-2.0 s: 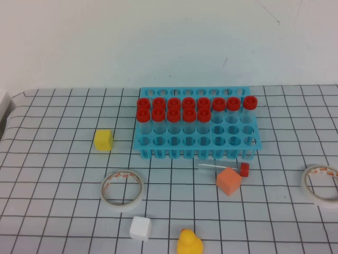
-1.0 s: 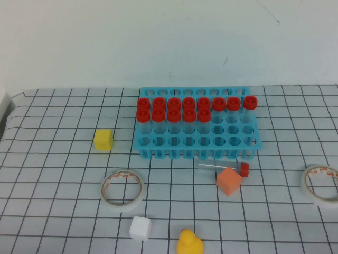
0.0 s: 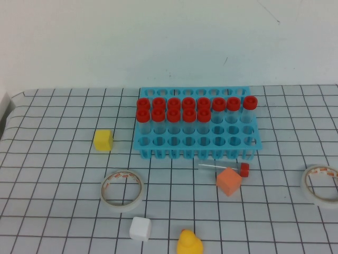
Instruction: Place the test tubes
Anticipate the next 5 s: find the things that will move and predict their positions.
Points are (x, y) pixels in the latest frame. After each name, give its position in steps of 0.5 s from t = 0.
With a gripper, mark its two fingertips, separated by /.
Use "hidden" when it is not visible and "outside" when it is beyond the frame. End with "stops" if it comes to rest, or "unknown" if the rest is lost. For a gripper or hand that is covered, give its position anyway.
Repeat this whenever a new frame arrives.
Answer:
clear test tube with red cap: (223, 168) (223, 168) (223, 168) (223, 168) (223, 168) (223, 168) (231, 170) (241, 174) stops
orange cube: (229, 181) (229, 181) (229, 181) (229, 181) (229, 181) (229, 181) (239, 185) (252, 190) (254, 190) stops
blue test tube rack: (196, 123) (196, 123) (196, 123) (196, 123) (196, 123) (196, 123) (203, 125) (211, 128) stops
left gripper: outside outside (8, 183)/(9, 190) (12, 196)/(13, 203) (13, 200)/(15, 207) (14, 203)/(16, 210) stops
right gripper: outside outside (270, 183)/(269, 175) (208, 176)/(205, 168) (222, 195)/(221, 185) (215, 177)/(213, 168) (218, 178)/(217, 166) (224, 185)/(225, 171) (230, 187)/(231, 172) (236, 188)/(236, 173) (240, 189)/(239, 173)

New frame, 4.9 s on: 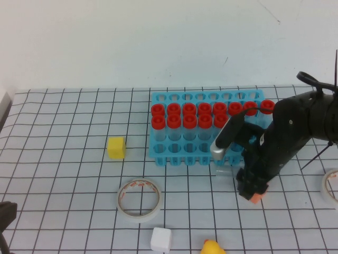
clear test tube with red cap: (242, 175) (242, 178) (242, 181) (242, 183) (242, 185) (236, 171) (227, 141) (221, 95) (224, 133) (252, 199) (266, 223)
orange cube: (254, 190) (256, 195) (257, 199) (258, 201) (257, 203) stops
left gripper: (15, 204)/(16, 210) (15, 204)/(16, 210) (15, 204)/(16, 210) (15, 204)/(16, 210) (15, 204)/(16, 210) (16, 204)/(17, 210) (19, 191)/(21, 199) (22, 131)/(27, 141) (72, 127)/(78, 138) (119, 150)/(123, 159) (178, 177)/(179, 184)
right gripper: (240, 188)/(240, 173) (237, 189)/(237, 174) (234, 190)/(234, 175) (232, 192)/(232, 177) (230, 191)/(230, 180) (221, 172)/(222, 162) (211, 138)/(213, 125) (207, 80)/(218, 65) (209, 126)/(215, 103) (231, 199)/(229, 175) (257, 238)/(242, 217)

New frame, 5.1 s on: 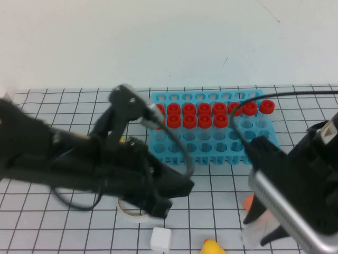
clear test tube with red cap: (267, 224) (250, 221) (242, 214) (238, 211) (237, 211) (235, 208) (230, 194) (224, 180) (215, 130) (207, 93) (204, 86)
left gripper: (190, 182)/(191, 188) (194, 142)/(195, 150) (227, 151)/(229, 163) (247, 169)/(250, 183) (246, 172)/(249, 183) (244, 172)/(247, 180) (238, 158)/(241, 166) (233, 144)/(234, 152) (222, 91)/(227, 102) (209, 44)/(224, 67) (204, 40)/(223, 60)
right gripper: (261, 243)/(245, 222) (251, 244)/(231, 227) (242, 246)/(220, 240) (239, 245)/(215, 235) (237, 246)/(215, 236) (243, 245)/(221, 235) (272, 238)/(259, 228) (302, 230)/(296, 221) outside outside outside

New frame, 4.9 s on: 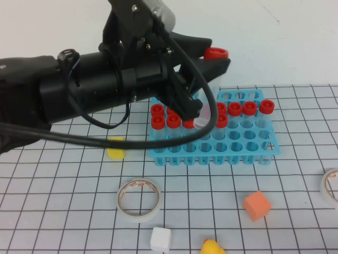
clear test tube with red cap: (209, 88) (191, 80) (209, 87) (231, 84) (231, 93) (232, 102) (233, 110) (237, 113) stops
left gripper: (211, 42)/(229, 63) (187, 36)/(207, 52) (200, 47)/(221, 57) (217, 50)/(241, 55) (221, 63)/(242, 70) (225, 75)/(243, 85) (229, 86)/(245, 97) (233, 89)/(249, 101) stops

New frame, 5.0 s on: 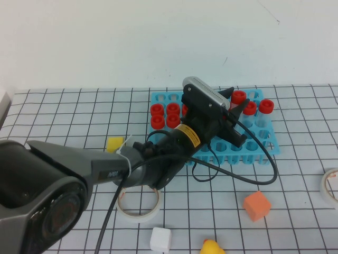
clear test tube with red cap: (236, 113) (236, 113) (236, 114) (236, 119) (236, 129) stops
left gripper: (232, 89)/(248, 101) (233, 89)/(249, 100) (233, 88)/(250, 100) (233, 86)/(254, 101) (237, 74)/(257, 87) (178, 7)/(196, 12) (54, 34)/(63, 38) outside outside outside outside

